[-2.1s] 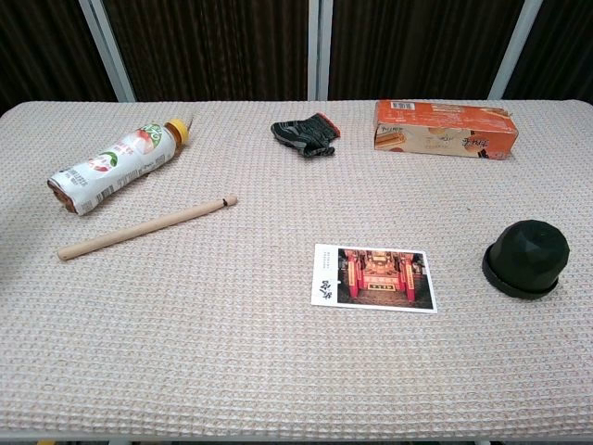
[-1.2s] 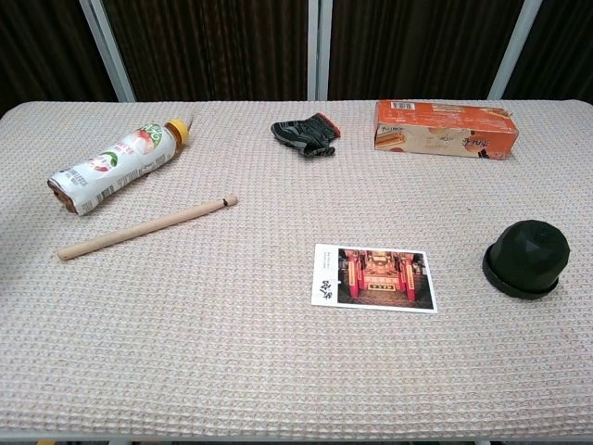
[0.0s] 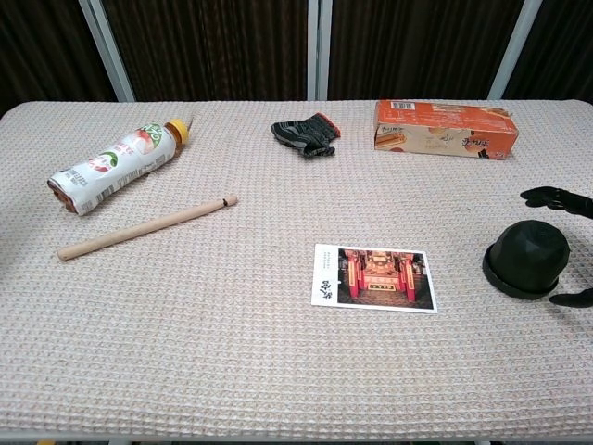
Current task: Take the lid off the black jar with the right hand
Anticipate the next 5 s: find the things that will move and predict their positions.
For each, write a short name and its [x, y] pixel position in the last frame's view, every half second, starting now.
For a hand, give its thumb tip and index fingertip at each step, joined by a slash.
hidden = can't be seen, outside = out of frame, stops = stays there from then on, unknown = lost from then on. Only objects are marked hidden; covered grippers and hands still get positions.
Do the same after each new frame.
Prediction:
black dome-shaped lid: [529, 256] [529, 256] [529, 256] [528, 252] [536, 239] [554, 204] [579, 93] [591, 39] [578, 61] hidden [532, 159]
black round jar base: [521, 271] [521, 271] [520, 270] [520, 267] [526, 254] [543, 217] [569, 111] [591, 57] [570, 81] hidden [523, 176]
right robot hand: [550, 299]/[521, 195] [536, 300]/[507, 199] [525, 297]/[499, 204] [523, 293]/[498, 200] [529, 280]/[508, 192] [545, 246]/[525, 181] [571, 148]/[549, 73] [591, 96]/[591, 17] [574, 117]/[551, 39] outside [527, 206]/[504, 137]

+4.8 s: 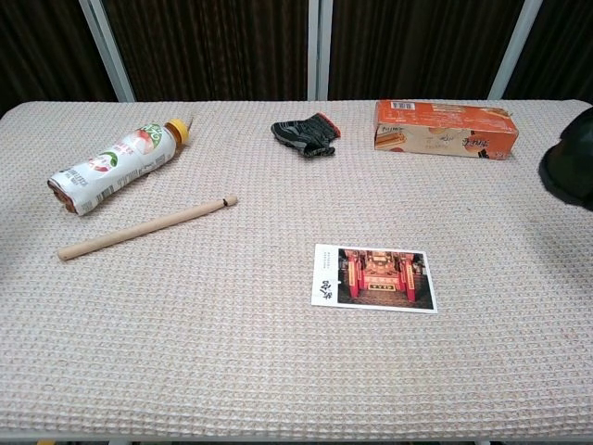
black dome-shaped lid: [589, 157] [446, 164] [439, 178] [517, 159] [516, 150] [474, 149] [426, 165] [459, 182] [541, 195] [528, 210] [527, 218]
black round jar base: [579, 173] [439, 180] [434, 194] [509, 176] [509, 168] [469, 169] [422, 185] [454, 201] [534, 210] [522, 225] [521, 233]
right robot hand: [583, 203]/[561, 137] [444, 210]/[420, 136] [438, 221]/[416, 149] [513, 201]/[492, 132] [514, 193]/[493, 121] [475, 195]/[449, 116] [429, 212]/[400, 132] [460, 227]/[434, 152] [538, 233]/[520, 166] [527, 245]/[508, 177] [533, 247]/[510, 164]

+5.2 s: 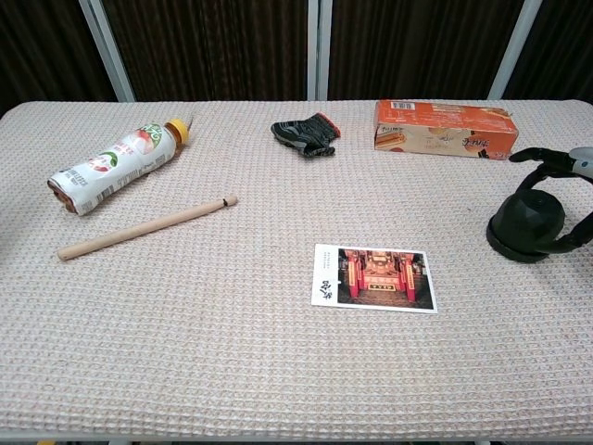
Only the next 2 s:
black dome-shaped lid: [527, 222] [526, 219] [562, 192] [591, 209] [588, 221]
right robot hand: [536, 248]/[511, 159] [532, 235]/[511, 148] [566, 208]/[557, 117] [591, 222]/[591, 134] outside

